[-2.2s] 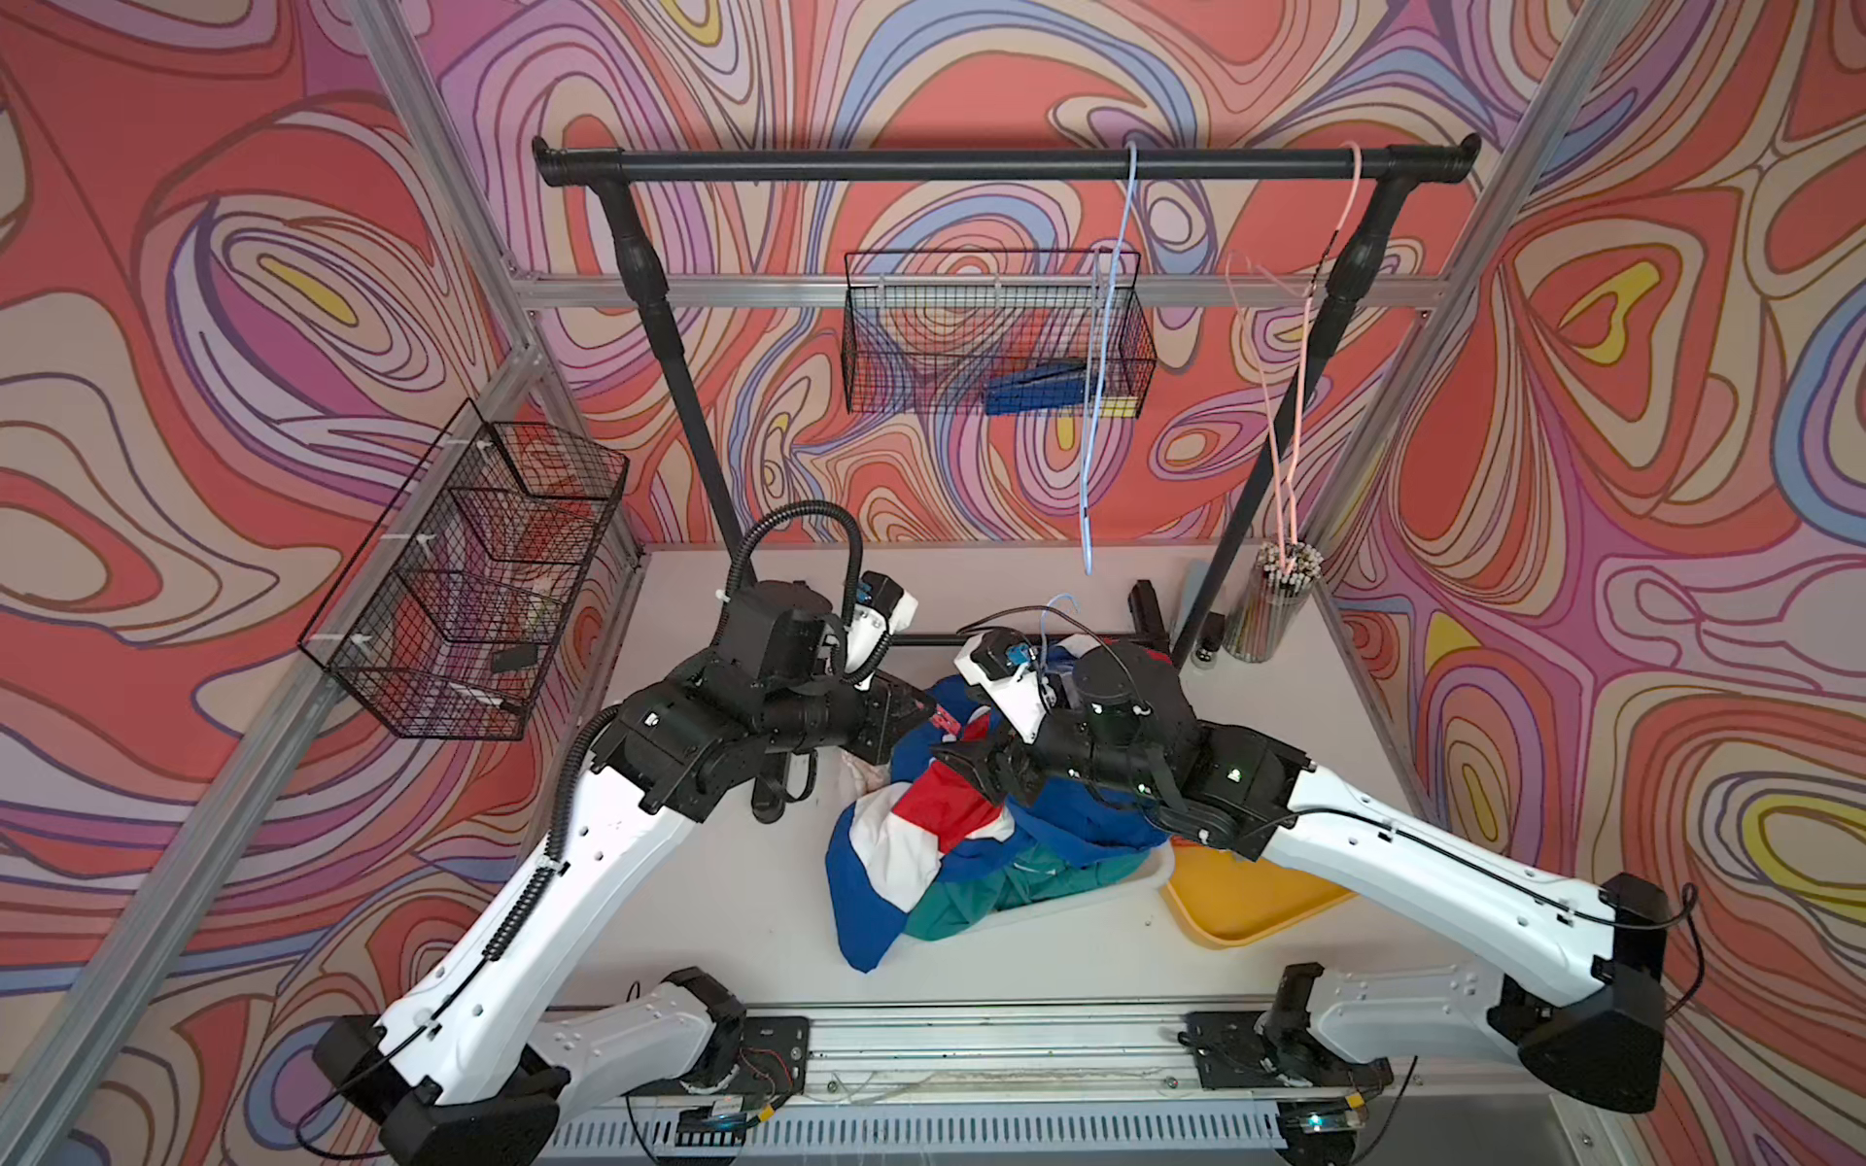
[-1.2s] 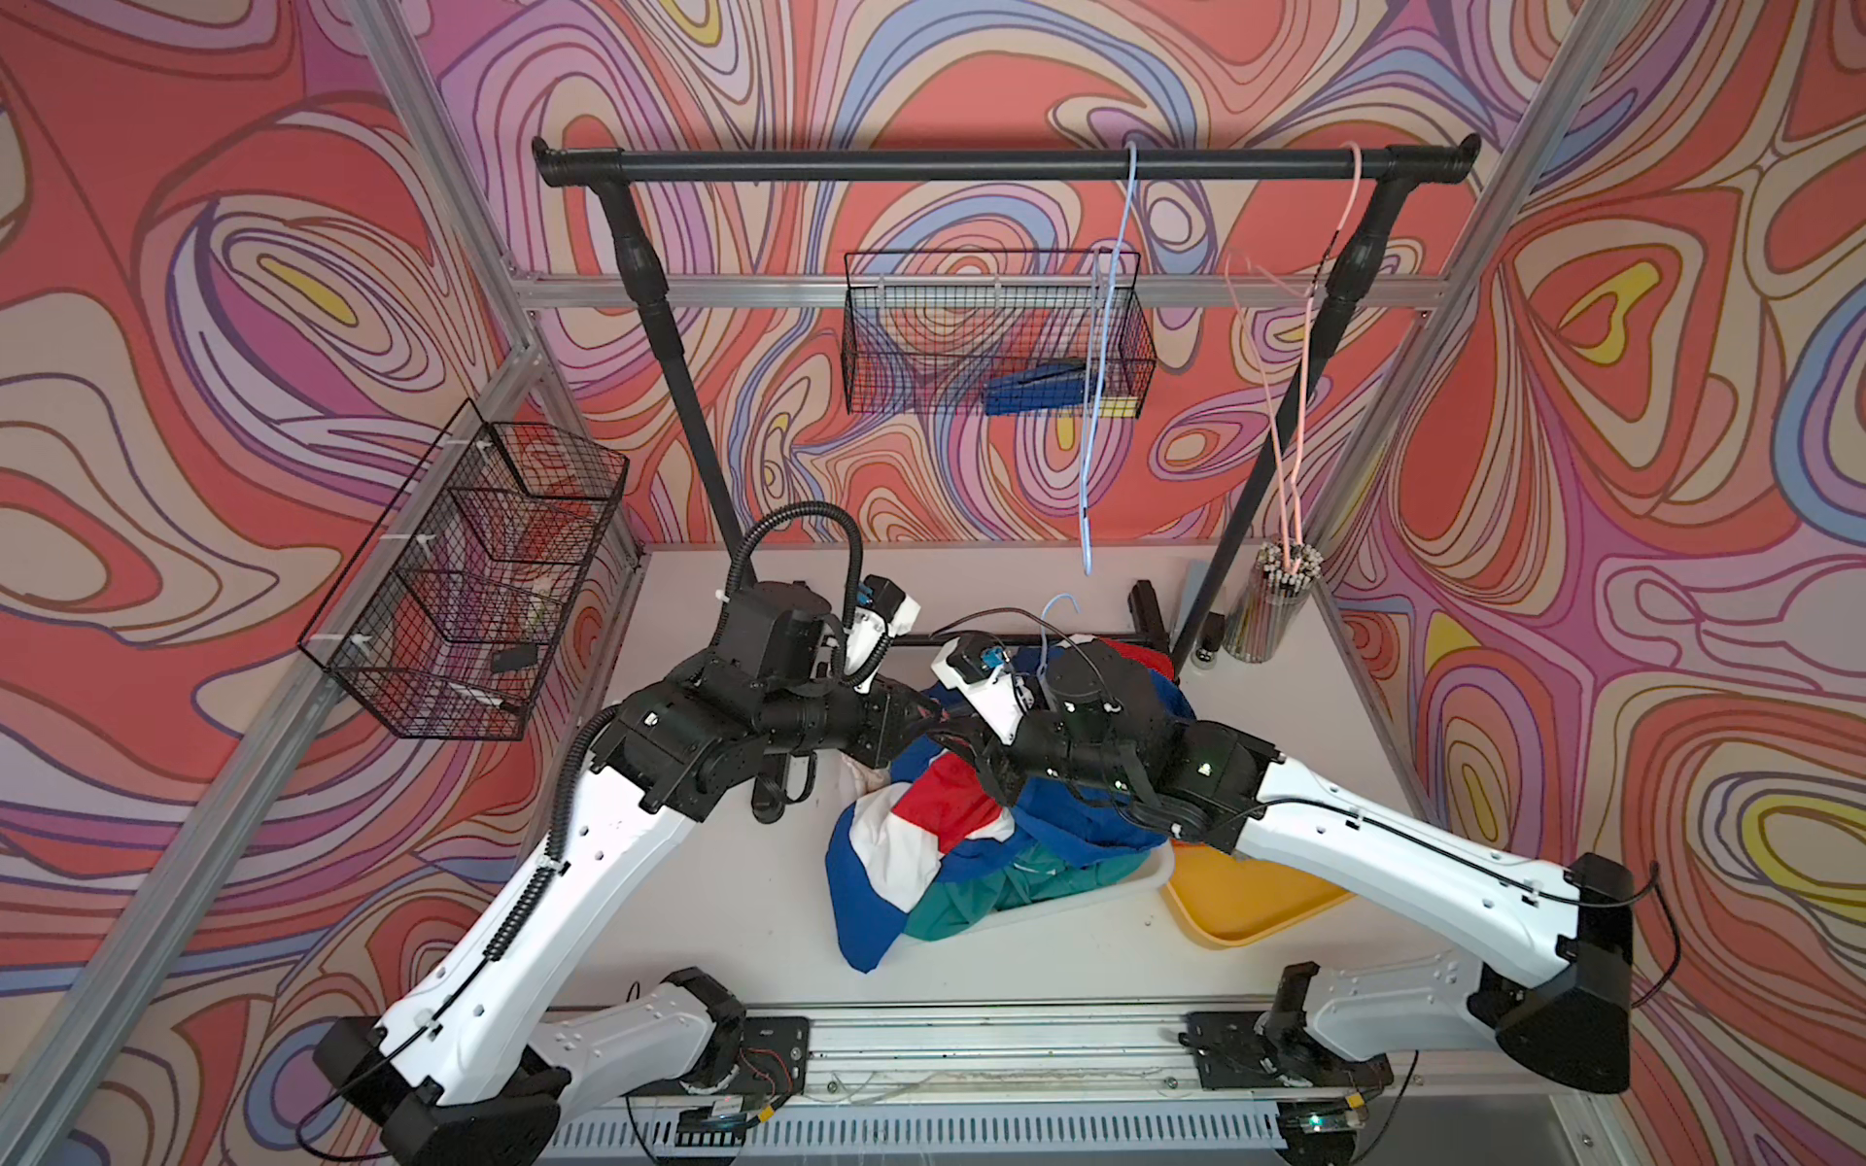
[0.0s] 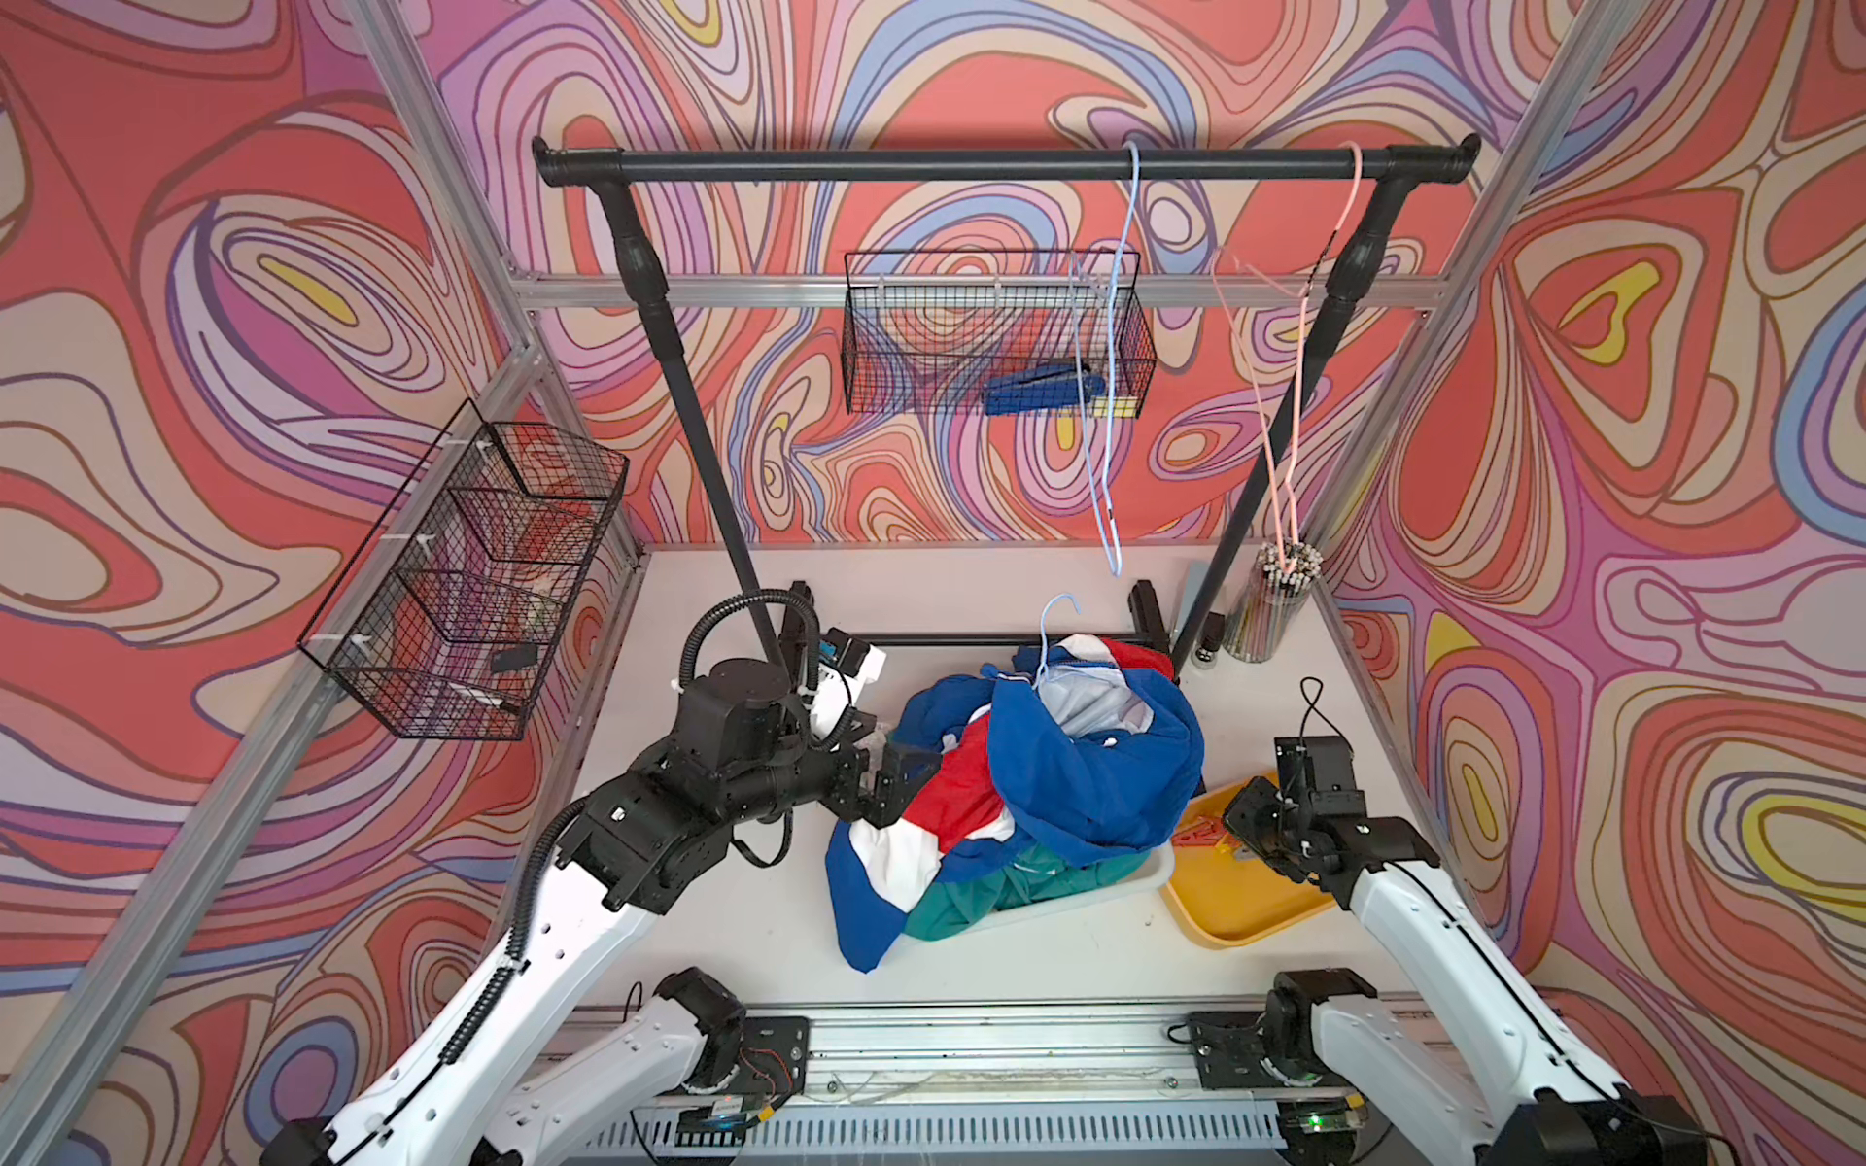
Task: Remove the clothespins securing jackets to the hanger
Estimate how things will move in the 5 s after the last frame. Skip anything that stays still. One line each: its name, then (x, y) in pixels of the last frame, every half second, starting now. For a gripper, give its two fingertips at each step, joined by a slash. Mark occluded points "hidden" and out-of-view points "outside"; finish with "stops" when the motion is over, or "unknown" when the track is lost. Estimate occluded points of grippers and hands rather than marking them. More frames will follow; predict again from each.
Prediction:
light blue wire hanger: (1044, 676) (1044, 676) (1044, 675) (1044, 674) (1044, 667) (1047, 662) (1057, 662) (1072, 662) (1085, 662) (1095, 662) (1102, 662)
robot's left gripper: (877, 723)/(938, 760) (885, 733)/(944, 771) (892, 739)/(952, 772) (892, 748)/(951, 781) (850, 769)/(913, 815) (863, 795)/(905, 823) (872, 793)/(874, 794) (809, 767)/(811, 768) (784, 763)/(786, 763) (765, 757)/(768, 756) (772, 749)/(774, 748)
robot's right gripper: (1229, 808)/(1256, 831) (1161, 678)/(1205, 690) (1044, 650)/(1086, 644) (1033, 649)/(1039, 648) (1030, 634)/(1033, 633) (1040, 622)/(1042, 622) (1053, 616)/(1056, 616) (1118, 600)/(1120, 600) (1146, 600)/(1148, 601) (1161, 604)/(1163, 606) (1169, 604)/(1171, 605)

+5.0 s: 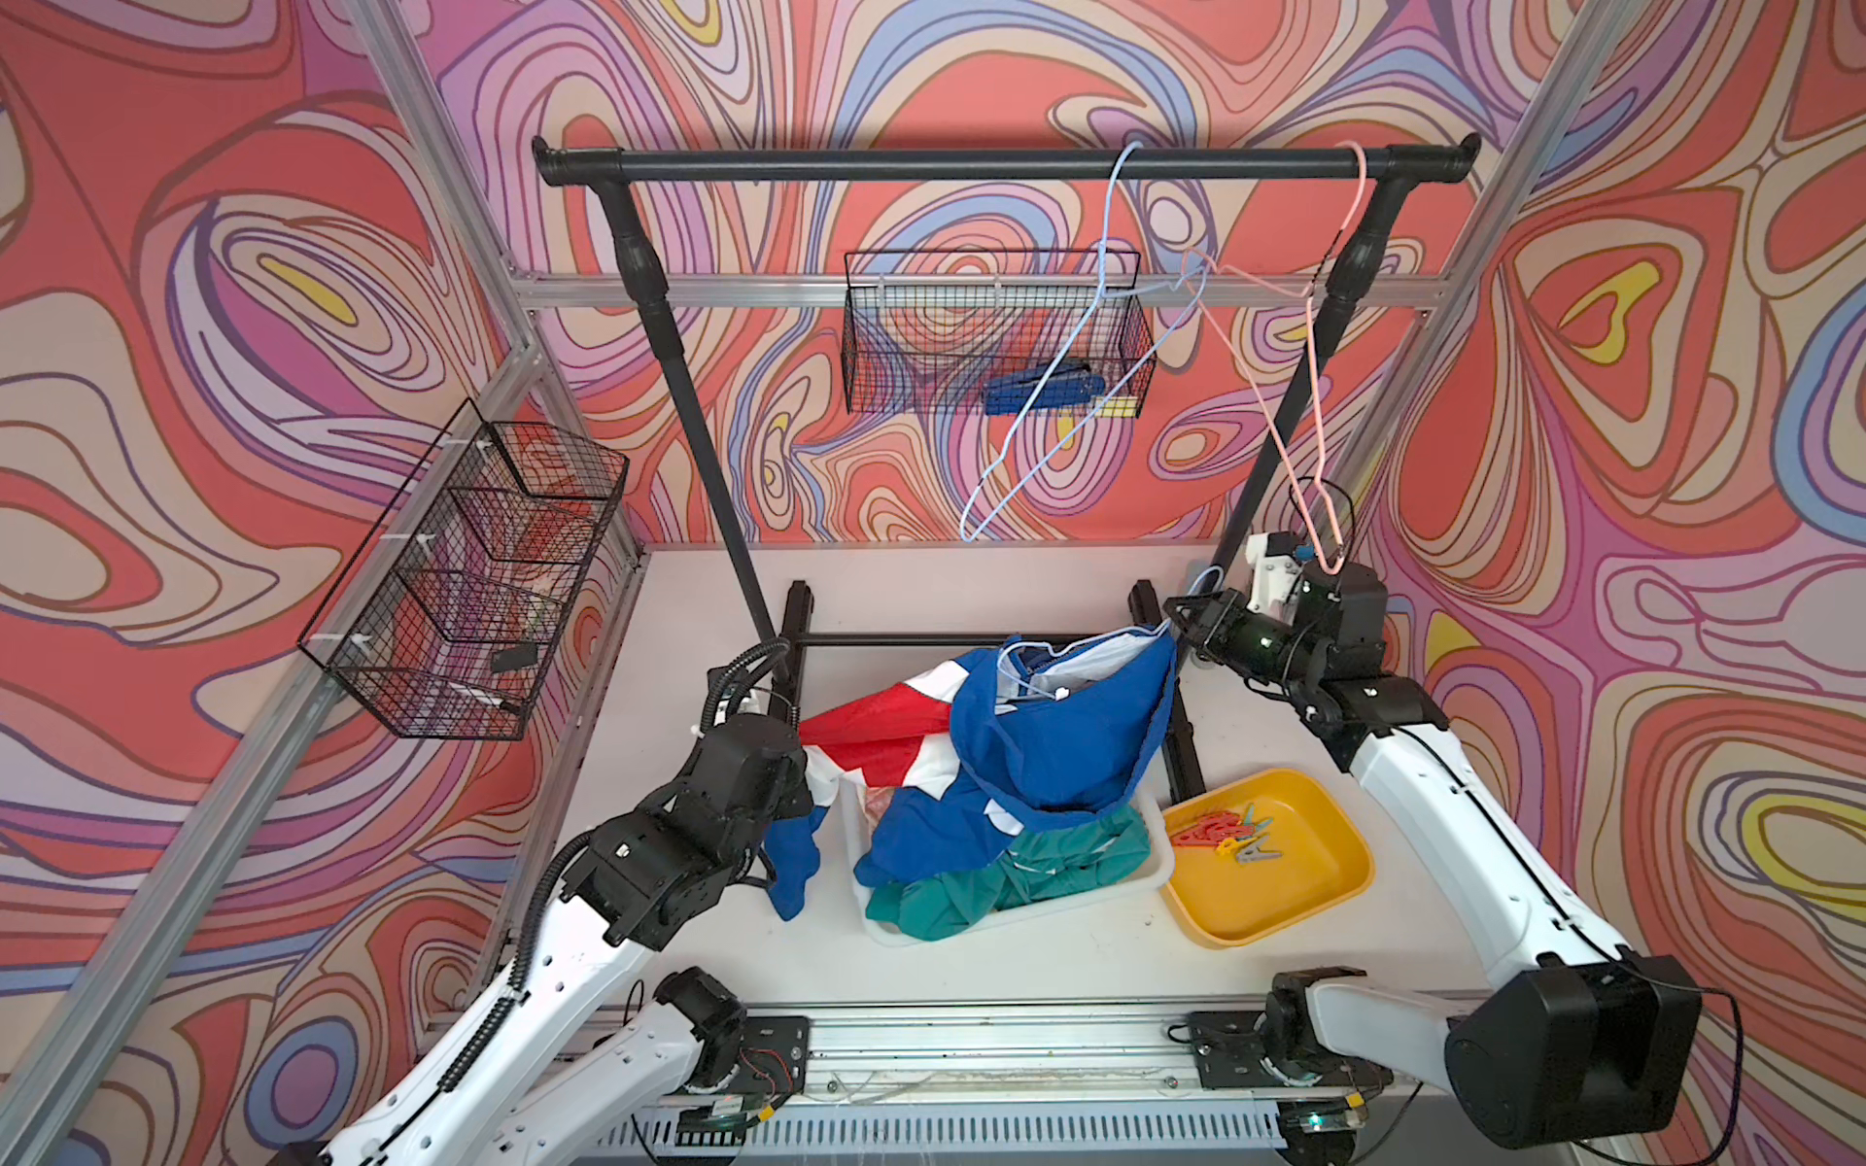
light blue wire hanger: (1102, 662) (1101, 666) (1099, 670) (1094, 672) (1089, 672) (1083, 674) (1075, 681) (1069, 692) (1064, 705) (933, 618) (817, 514)
robot's left gripper: (772, 747)/(775, 747) (807, 702)/(809, 702) (909, 672)/(911, 672) (934, 749)/(935, 749) (962, 770)/(963, 770) (916, 768)/(973, 767) (876, 741)/(938, 760) (952, 724)/(988, 746) (953, 738)/(956, 739) (852, 774)/(854, 775) (715, 698)/(718, 699)
robot's right gripper: (1170, 604)/(1172, 605) (1166, 599)/(1168, 600) (1149, 605)/(1151, 606) (1140, 609)/(1142, 611) (1127, 610)/(1129, 611) (1126, 609)/(1127, 610) (1123, 611)/(1125, 612) (1118, 615)/(1120, 616) (1098, 617)/(1133, 631) (1133, 562)/(1168, 581) (1128, 587)/(1166, 613)

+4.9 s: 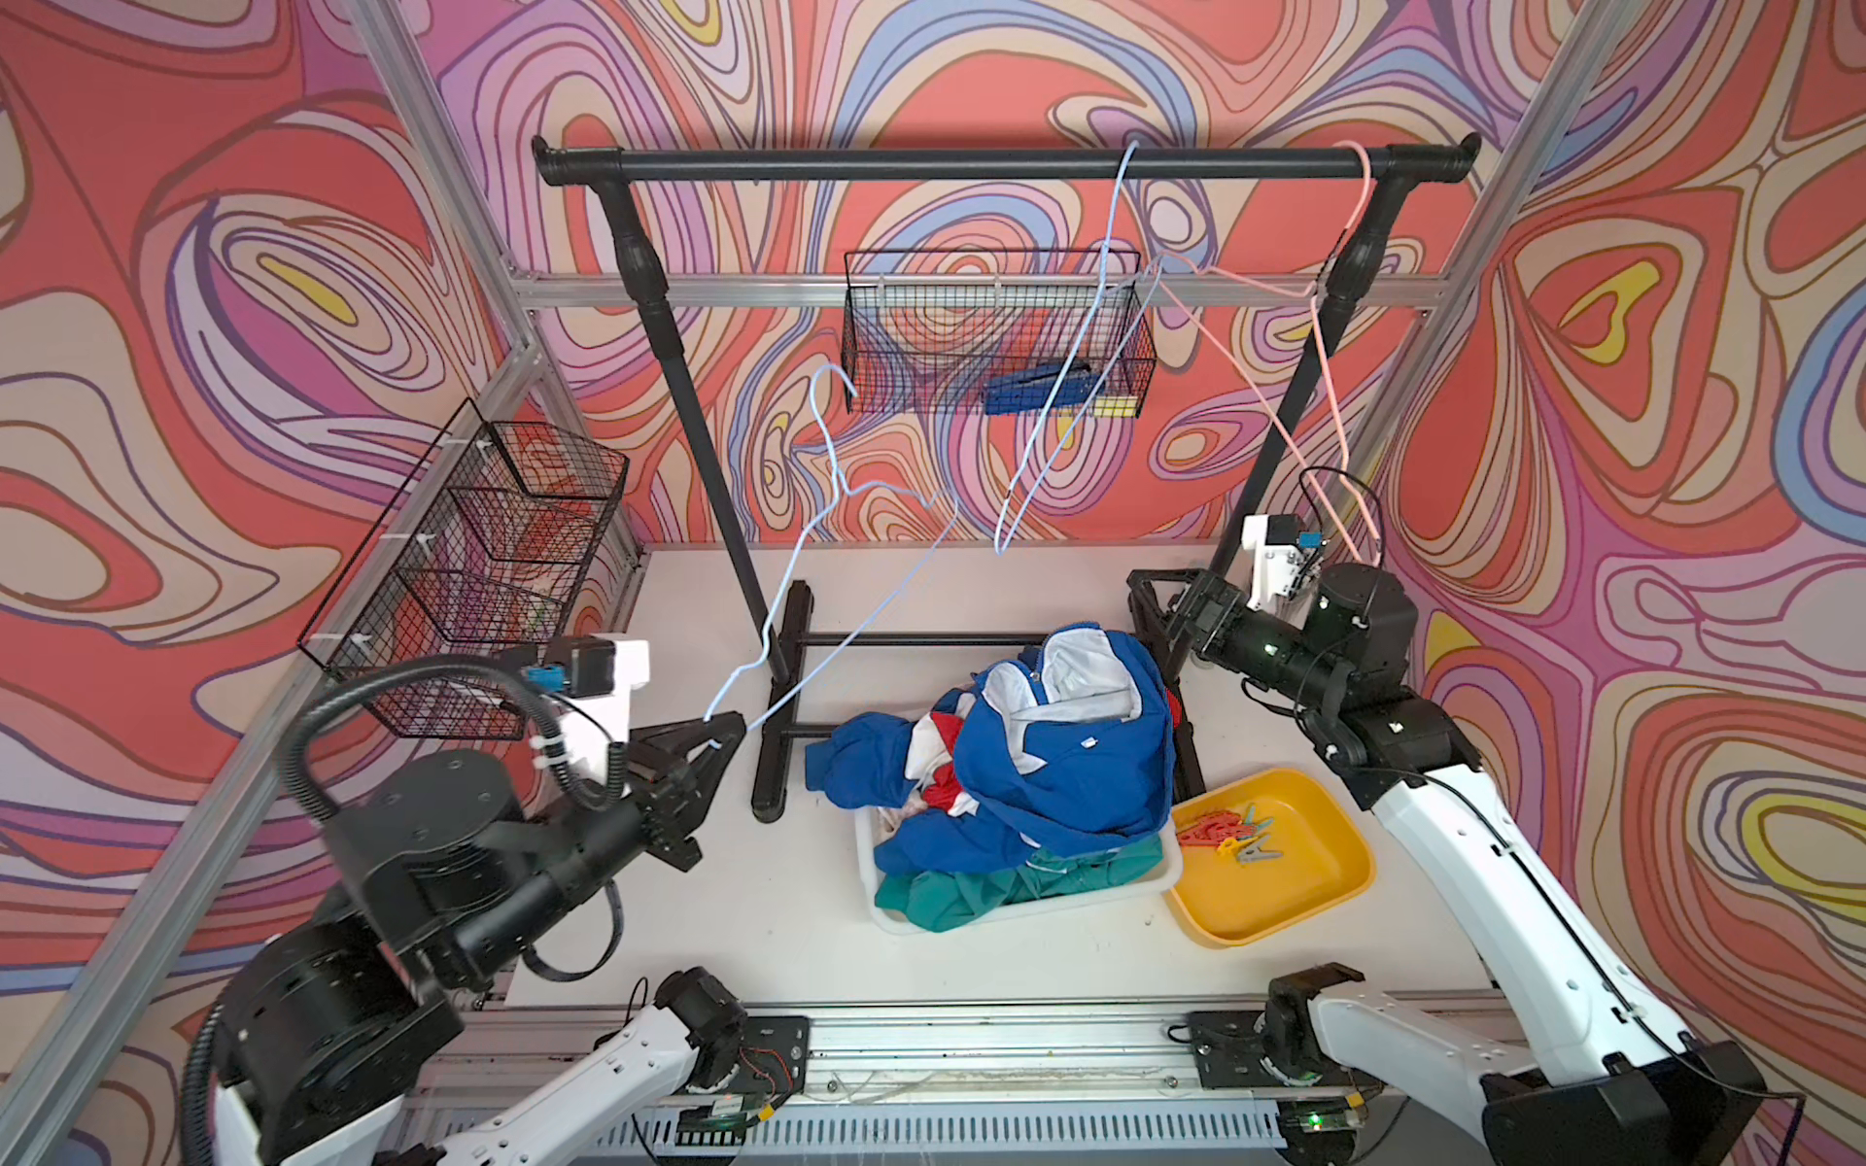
light blue wire hanger: (828, 548) (802, 389) (848, 350) (871, 361) (862, 367) (871, 367) (872, 368) (880, 367) (875, 368) stops
pink wire hanger: (1300, 356) (1296, 356) (1296, 356) (1293, 356) (1293, 356) (1291, 356) (1290, 356) (1292, 356) (1288, 354) (1270, 342) (1260, 335)
robot's left gripper: (746, 716)/(748, 717) (712, 594)/(716, 595) (806, 509)/(810, 509) (725, 586)/(826, 613) (788, 753)/(869, 785) (857, 756)/(931, 780) (870, 762)/(933, 780) (914, 782)/(926, 785) (953, 807)/(954, 808) (968, 797)/(970, 797) (908, 773)/(956, 785)
robot's right gripper: (1131, 577)/(1168, 602) (1118, 600)/(1156, 627) (1119, 605)/(1159, 632) (1147, 622)/(1189, 661) (1146, 693)/(1182, 743) (1139, 681)/(1160, 717) (1104, 670)/(1106, 671) (1009, 737)/(1011, 737) (1008, 775)/(1009, 776) (1001, 760)/(1003, 760) (1002, 758)/(1003, 759)

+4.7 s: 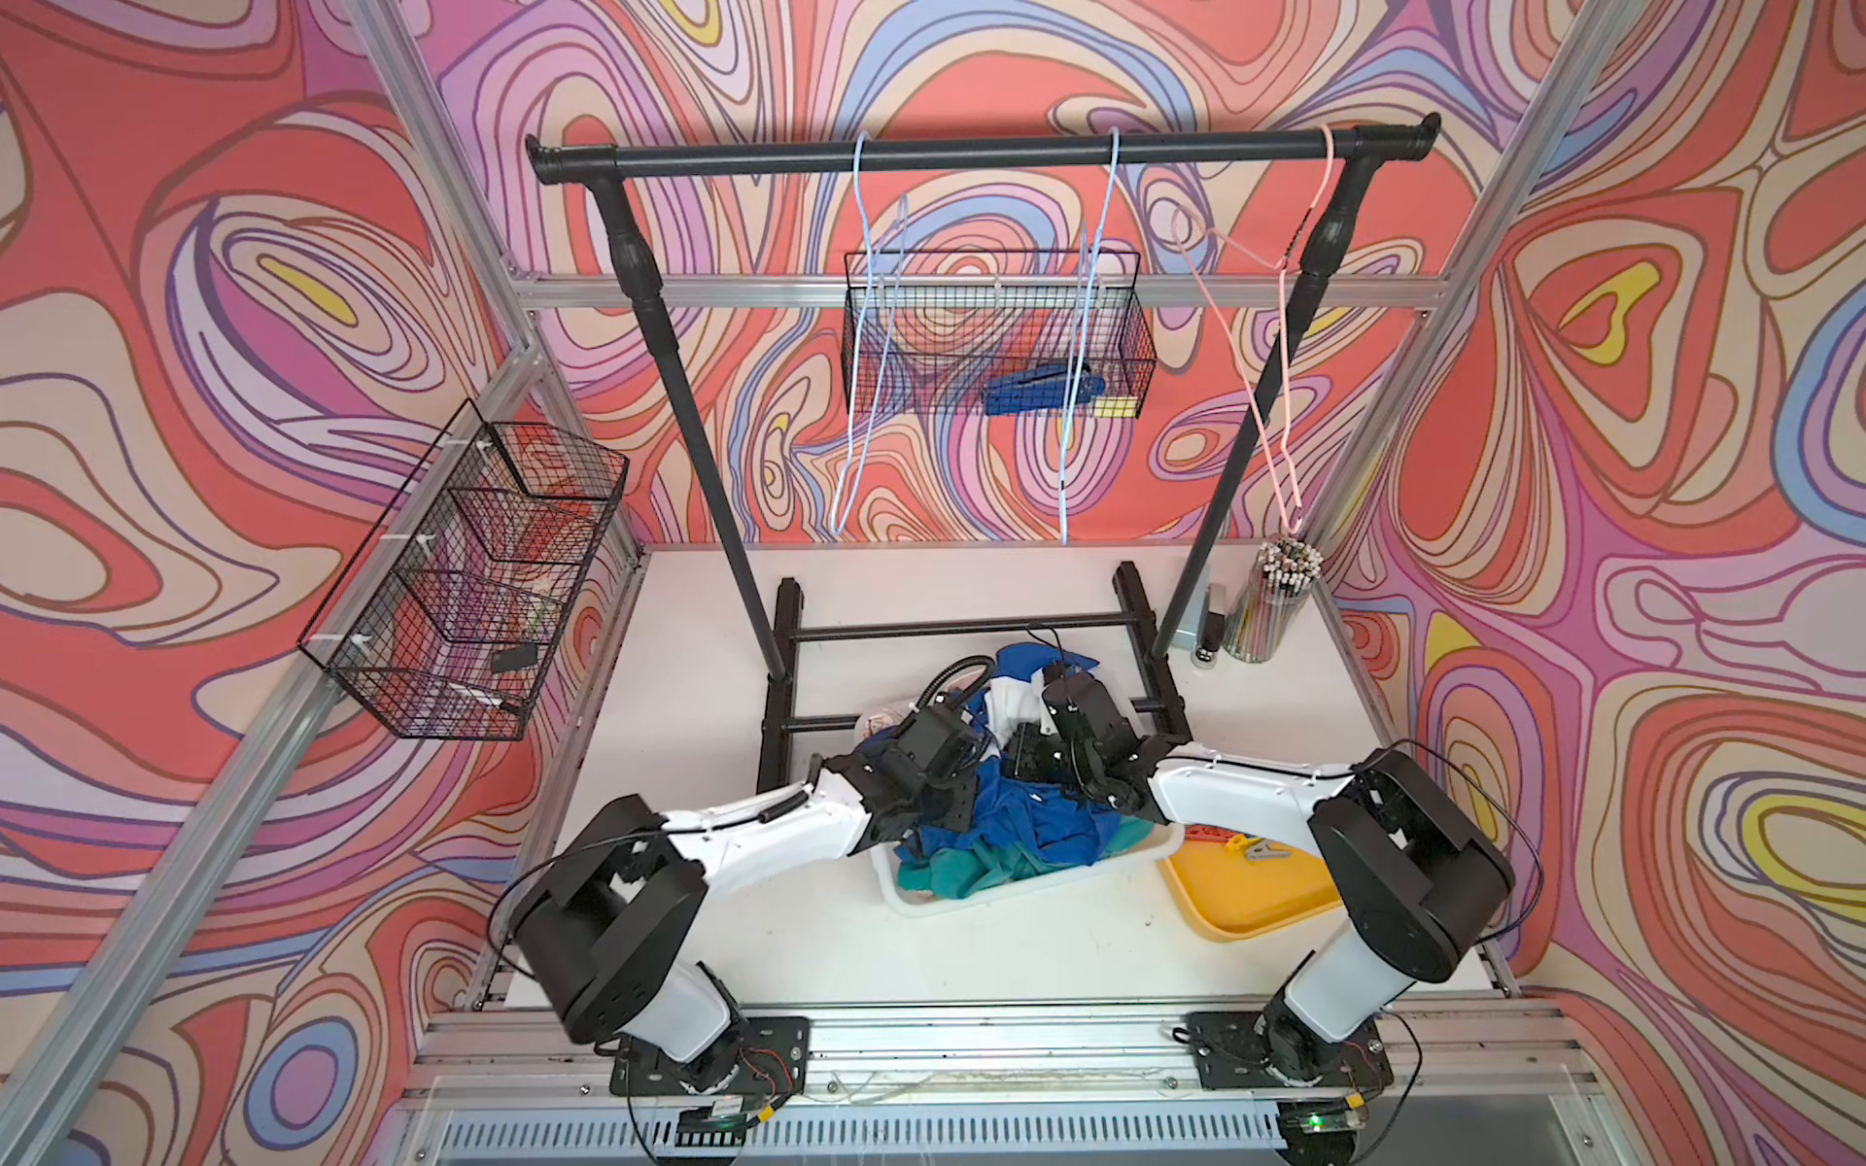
robot's left gripper: (951, 791)/(974, 796) (839, 766)/(902, 772) (836, 812)/(874, 808) (859, 777)/(862, 777) (947, 793)/(952, 794) (955, 798)/(960, 799) (955, 797)/(959, 798) (954, 796)/(958, 796) (952, 786)/(956, 787) (941, 785)/(966, 789) (885, 739)/(946, 744)
robot's right gripper: (1002, 759)/(1003, 759) (1001, 756)/(1002, 757) (1000, 756)/(1002, 756) (999, 756)/(1001, 757) (1011, 752)/(1032, 756) (1048, 676)/(1095, 684) (1050, 650)/(1076, 655) (1047, 715)/(1064, 717) (1023, 712)/(1039, 715) (1039, 715)/(1065, 724) (1046, 697)/(1095, 708)

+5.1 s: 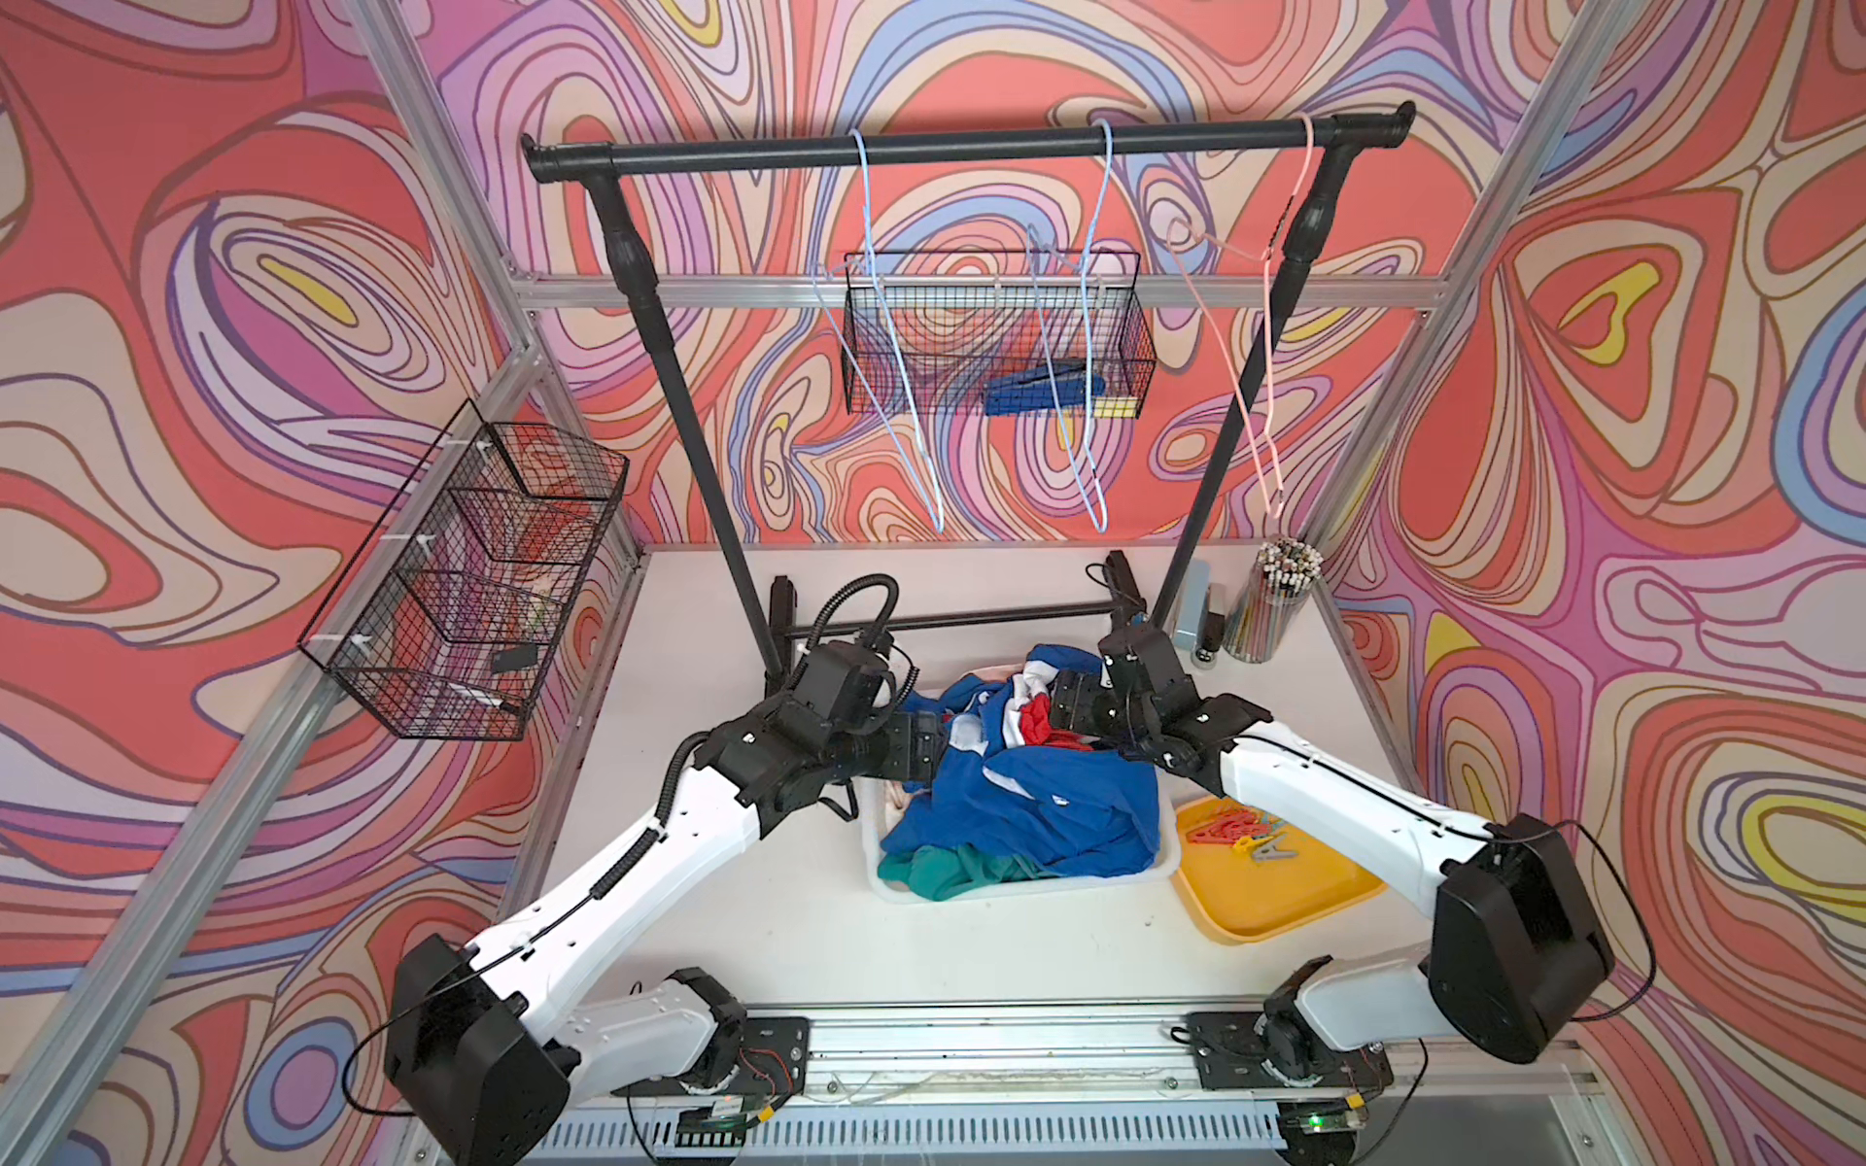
robot's left gripper: (879, 730)/(943, 736) (816, 712)/(895, 726) (678, 742)/(762, 730) (687, 735)/(760, 722) (695, 718)/(768, 708) (701, 713)/(773, 704) stops
robot's right gripper: (1046, 691)/(1099, 701) (1077, 653)/(1146, 661) (1178, 683)/(1255, 697) (1195, 695)/(1270, 709) (1184, 675)/(1255, 683) (1175, 673)/(1244, 678) stops

